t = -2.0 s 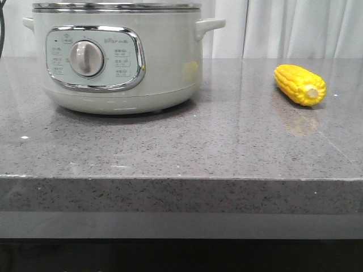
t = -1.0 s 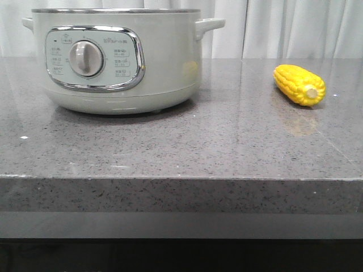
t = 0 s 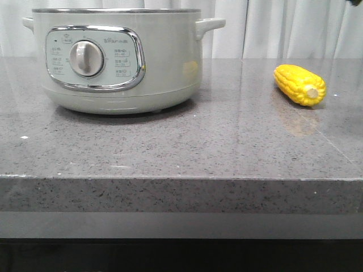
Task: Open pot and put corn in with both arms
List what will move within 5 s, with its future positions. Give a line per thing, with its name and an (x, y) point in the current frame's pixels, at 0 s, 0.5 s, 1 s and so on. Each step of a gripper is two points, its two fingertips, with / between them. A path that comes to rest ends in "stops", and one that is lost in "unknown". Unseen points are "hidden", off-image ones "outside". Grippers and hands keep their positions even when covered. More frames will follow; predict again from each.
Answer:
yellow corn cob: (299, 85) (299, 85) (301, 86) (299, 73) hidden (152, 1) hidden hidden hidden hidden hidden
robot's right gripper: outside (300, 40)/(333, 45) (287, 83)/(317, 87) (283, 53)/(308, 57) outside outside/(160, 1) (131, 12)/(165, 19) outside outside outside outside

